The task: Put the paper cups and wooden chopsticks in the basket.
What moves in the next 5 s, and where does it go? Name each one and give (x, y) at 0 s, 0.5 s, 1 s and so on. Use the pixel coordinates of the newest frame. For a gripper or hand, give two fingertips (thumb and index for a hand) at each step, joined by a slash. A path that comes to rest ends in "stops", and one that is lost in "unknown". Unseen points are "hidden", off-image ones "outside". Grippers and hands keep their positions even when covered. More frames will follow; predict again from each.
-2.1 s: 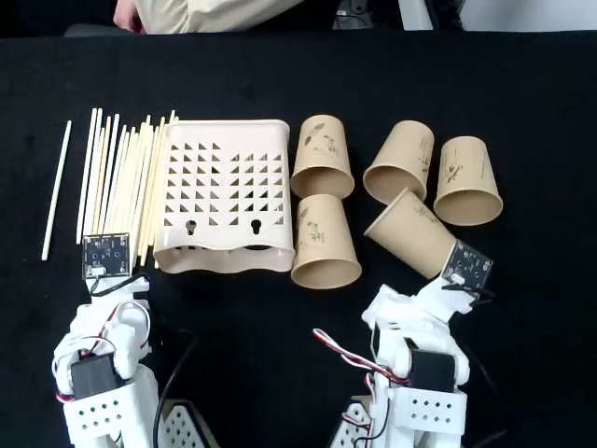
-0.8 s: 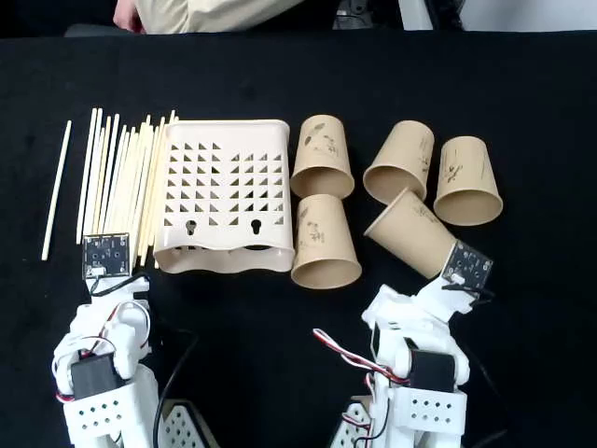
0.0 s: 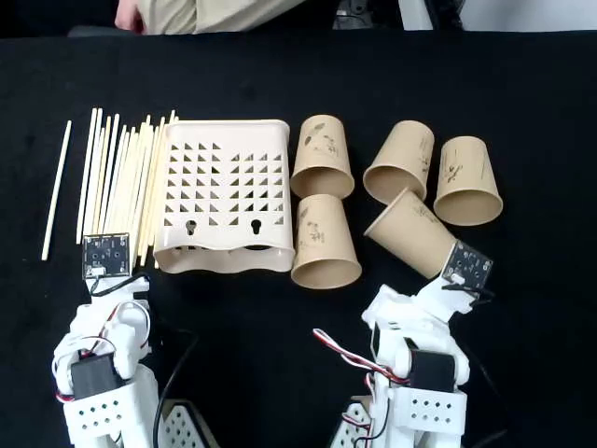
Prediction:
beige plastic basket: (225, 194) (225, 194) (224, 193) (222, 192) (235, 184) (246, 189) (229, 202) (221, 208) (215, 208) (212, 199) (220, 184)
brown paper cup: (326, 243) (326, 243) (326, 243) (326, 243) (334, 243) (354, 241) stops
brown paper cup: (322, 159) (322, 159) (322, 159) (322, 159) (327, 159) (336, 158) (326, 159) stops
left gripper: (118, 273)/(127, 274) (118, 272)/(128, 273) (129, 256)/(154, 257) (149, 243)/(192, 243) (162, 238)/(173, 238) (184, 231)/(193, 233) (171, 223)/(179, 225) (163, 219)/(171, 220) (154, 210)/(162, 212) (149, 187)/(157, 188) (145, 176)/(152, 176)

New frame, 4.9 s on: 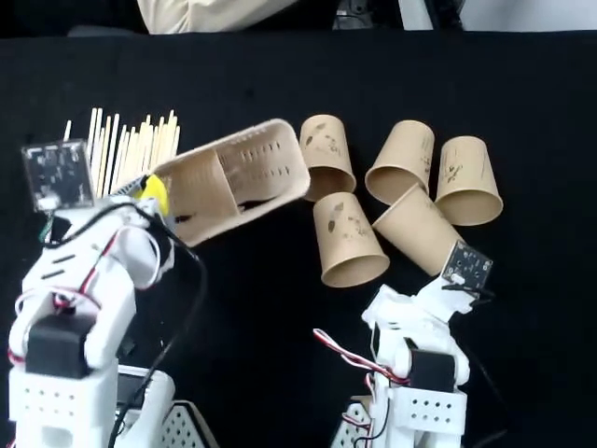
beige plastic basket: (219, 185) (224, 180) (228, 197) (227, 199) (249, 202) (246, 212) (242, 214) (239, 214) stops
brown paper cup: (350, 241) (350, 241) (350, 241) (350, 241) (350, 241) (350, 241) (349, 240) (348, 240) (346, 239) (333, 250) (337, 280)
left gripper: (145, 175)/(153, 176) (141, 176)/(148, 176) (157, 188)/(166, 189) (149, 191)/(159, 192) (168, 200)/(177, 202) (159, 211)/(177, 214) (142, 215)/(162, 218) (125, 218)/(145, 220) (108, 221)/(127, 223) (108, 225)/(127, 226) (115, 234)/(133, 236)
right gripper: (403, 301)/(410, 295) (403, 301)/(410, 295) (403, 301)/(410, 295) (403, 301)/(410, 295) (403, 301)/(410, 295) (403, 300)/(410, 294) (391, 291)/(403, 281) (377, 280)/(394, 264) (362, 269)/(384, 247) (353, 268)/(367, 256) (359, 292)/(365, 286)

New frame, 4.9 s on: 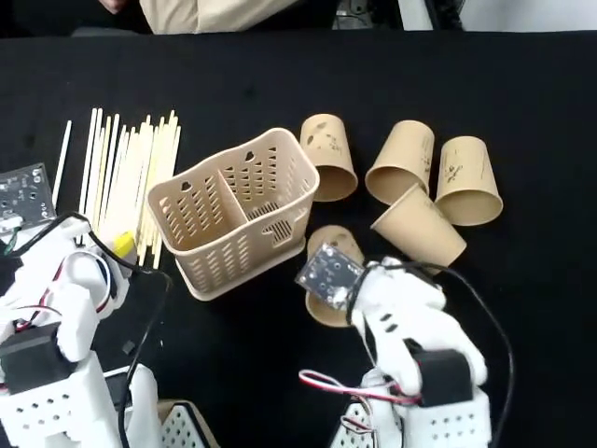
brown paper cup: (337, 276) (340, 295) (345, 235) (335, 193) (273, 194) (259, 181) (264, 181) stops
brown paper cup: (419, 230) (419, 230) hidden hidden hidden (419, 230) (419, 230) (419, 230) (419, 230) (413, 234) (402, 251)
left gripper: (112, 231)/(131, 233) (126, 246)/(143, 248) stops
right gripper: (358, 290)/(365, 285) (361, 299)/(368, 293) (375, 215)/(382, 208) (368, 164)/(376, 159) (302, 161)/(310, 155) (279, 162)/(287, 155) (314, 153)/(329, 143) (359, 164)/(381, 149) (390, 179)/(415, 161) (401, 176)/(419, 163) (402, 166)/(411, 160)
human hand: (123, 3)/(115, 12) (133, 11)/(126, 21) (133, 11)/(126, 21) (134, 12)/(127, 21) (134, 12)/(127, 21) (134, 12)/(127, 21) (139, 15)/(127, 21) stops

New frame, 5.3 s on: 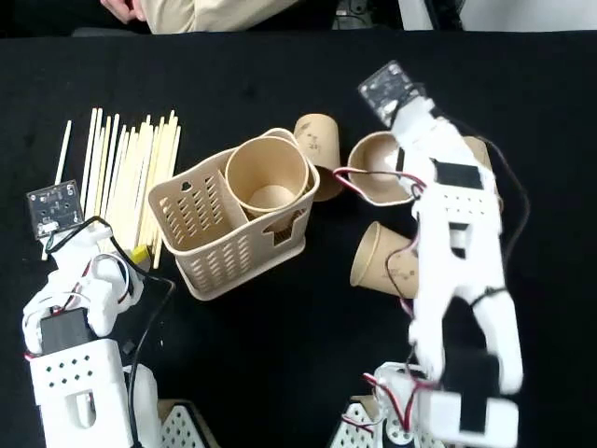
brown paper cup: (385, 169) (372, 154) (320, 178) (277, 210) (276, 195) (271, 183) (265, 174) stops
right gripper: (400, 162)/(409, 158) (399, 134)/(407, 130) (347, 142)/(355, 137) (299, 168)/(307, 162) (300, 159)/(308, 154) (282, 147)/(294, 140) (259, 135)/(275, 125) (285, 133)/(302, 121) (354, 155)/(375, 138) (339, 183)/(360, 164) (329, 187)/(348, 169)
human hand: (141, 19)/(127, 21) (141, 19)/(127, 21) (141, 19)/(127, 21) (141, 19)/(127, 21) (141, 19)/(127, 21) (136, 16)/(124, 19) (131, 12)/(121, 17) (129, 12)/(120, 16) stops

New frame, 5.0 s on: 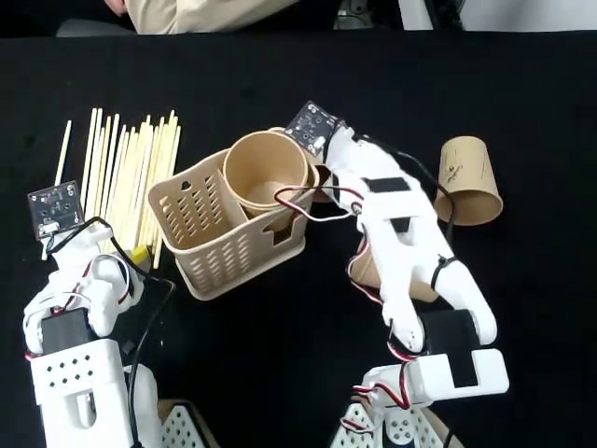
brown paper cup: (317, 161) (317, 172) (344, 172) (362, 146) (320, 177) (287, 186) (280, 168) (274, 163) (264, 170) stops
right gripper: (329, 187)/(348, 169) (333, 183)/(340, 176) (364, 177)/(371, 171) (387, 142)/(395, 137) (352, 148)/(361, 143) (313, 152)/(321, 146) (301, 148)/(309, 141) (281, 145)/(293, 137) (250, 144)/(268, 131) (343, 151)/(363, 138) (469, 187)/(494, 174)

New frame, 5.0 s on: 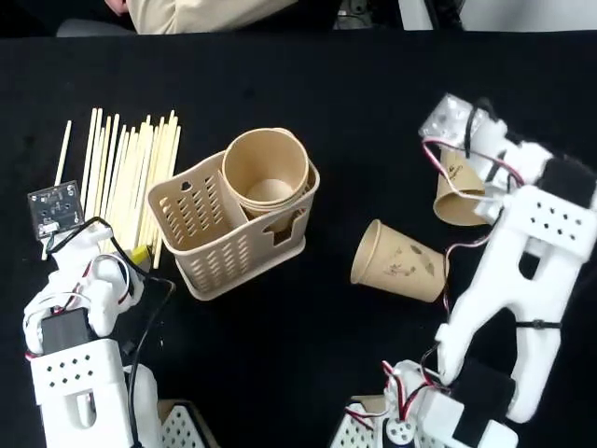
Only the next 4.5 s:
brown paper cup: (467, 182) (467, 182) (461, 186) (455, 189) (459, 145) (324, 118) (277, 154) (271, 164) (265, 167) (265, 168)
right gripper: (469, 187)/(494, 174) (467, 218)/(493, 203) (468, 203)/(486, 193) (469, 189)/(478, 184) (487, 133)/(495, 131) (358, 89)/(367, 84) (308, 119)/(317, 113) (296, 131)/(309, 122) (304, 133)/(323, 121) (354, 135)/(374, 123)

